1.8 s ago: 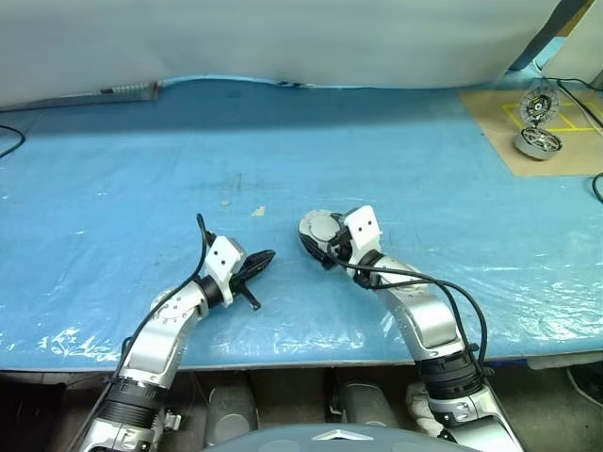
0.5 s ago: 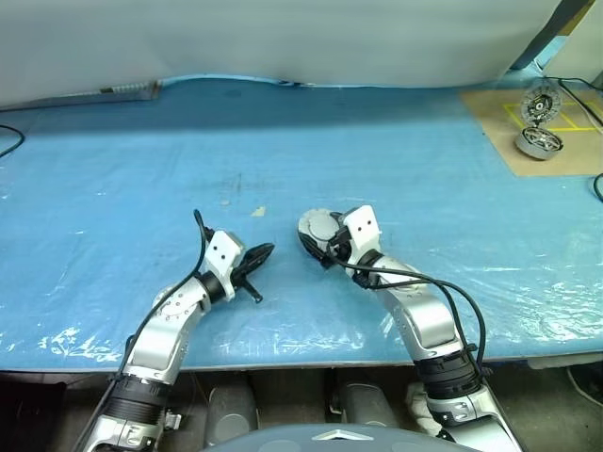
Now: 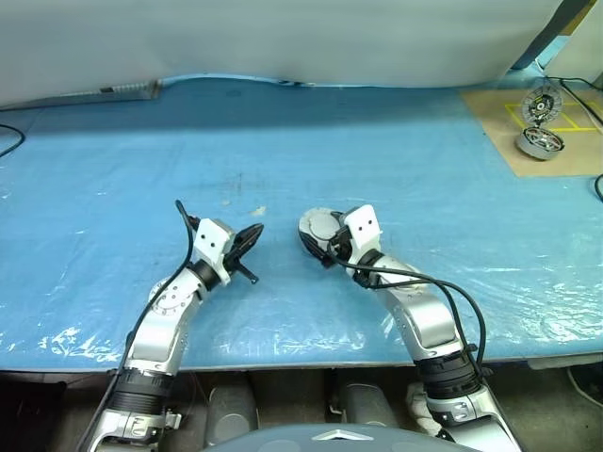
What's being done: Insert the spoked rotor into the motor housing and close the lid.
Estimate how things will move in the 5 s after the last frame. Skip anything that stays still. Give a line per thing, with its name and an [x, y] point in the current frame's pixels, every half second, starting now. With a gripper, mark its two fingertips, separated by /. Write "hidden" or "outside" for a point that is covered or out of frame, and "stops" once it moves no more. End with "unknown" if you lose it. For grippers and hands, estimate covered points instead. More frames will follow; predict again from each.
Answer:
left gripper: [261, 223]/[264, 226] [254, 218]/[257, 220] [252, 220]/[254, 222] [245, 217]/[255, 222] [239, 213]/[257, 221] [242, 213]/[253, 218] [245, 214]/[251, 217] [247, 215]/[251, 217] [254, 213]/[258, 215] [278, 211]/[281, 215] [301, 212]/[304, 217]

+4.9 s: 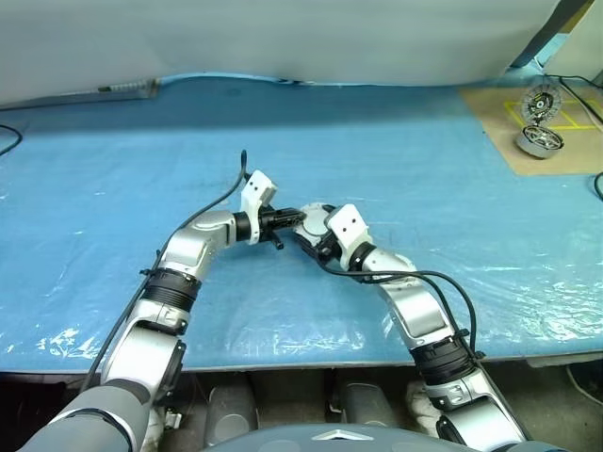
left gripper: [303, 213]/[306, 218] [294, 209]/[296, 214] [284, 206]/[286, 210] [269, 210]/[271, 213] [267, 218]/[270, 221] [265, 227]/[269, 230] [297, 205]/[299, 208] [300, 210]/[302, 214] [301, 217]/[303, 220] [305, 218]/[307, 222] [308, 218]/[310, 222]
right gripper: [296, 235]/[324, 206] [299, 231]/[329, 204] [303, 227]/[334, 203] [303, 228]/[333, 205] [304, 227]/[331, 207] [305, 227]/[329, 209] [303, 228]/[325, 209] [303, 228]/[326, 209] [303, 229]/[326, 209] [305, 223]/[337, 205] [326, 215]/[355, 218]

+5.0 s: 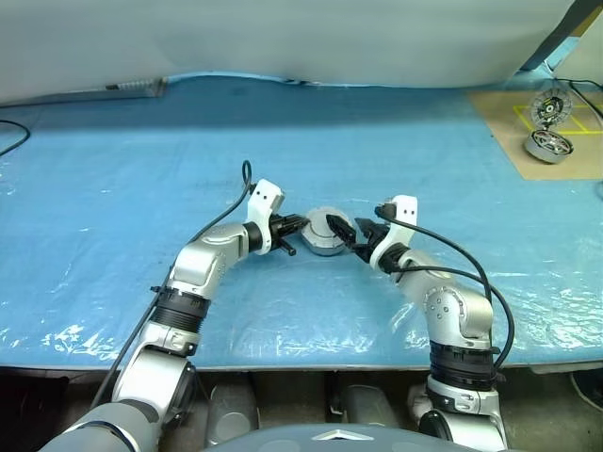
round grey lidded motor housing: [326, 231] [323, 233] [320, 235] [319, 238] [317, 240] [320, 239] [319, 237] stops
left gripper: [308, 218]/[310, 222] [306, 218]/[308, 222] [304, 218]/[306, 221] [305, 215]/[307, 218] [300, 209]/[302, 212] [296, 212]/[298, 215] [299, 214]/[301, 217] stops
right gripper: [326, 215]/[355, 218] [328, 219]/[347, 229] [329, 223]/[339, 239] [330, 229]/[335, 246] [328, 235]/[333, 251] [325, 229]/[334, 252] [326, 232]/[334, 253] [329, 239]/[334, 253] stops

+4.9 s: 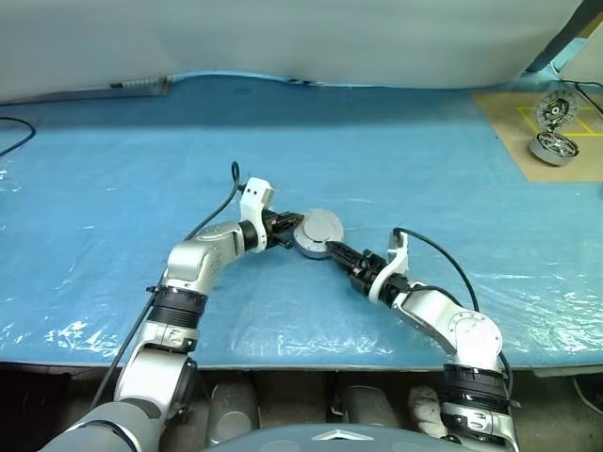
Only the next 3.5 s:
round grey lidded motor housing: [318, 234] [322, 230] [325, 225] [328, 211] [311, 201] [298, 196] [289, 198] [273, 187]
left gripper: [302, 216]/[304, 218] [296, 202]/[298, 205] [290, 188]/[291, 192] [274, 183]/[273, 186] [284, 186]/[281, 206] [292, 187]/[286, 214] [290, 185]/[284, 207] [277, 175]/[271, 195]
right gripper: [326, 242]/[331, 254] [328, 238]/[332, 251] [331, 233]/[334, 247] [332, 219]/[335, 234] [316, 211]/[320, 225] [304, 207]/[308, 221] [304, 212]/[313, 223] [323, 229]/[354, 215]

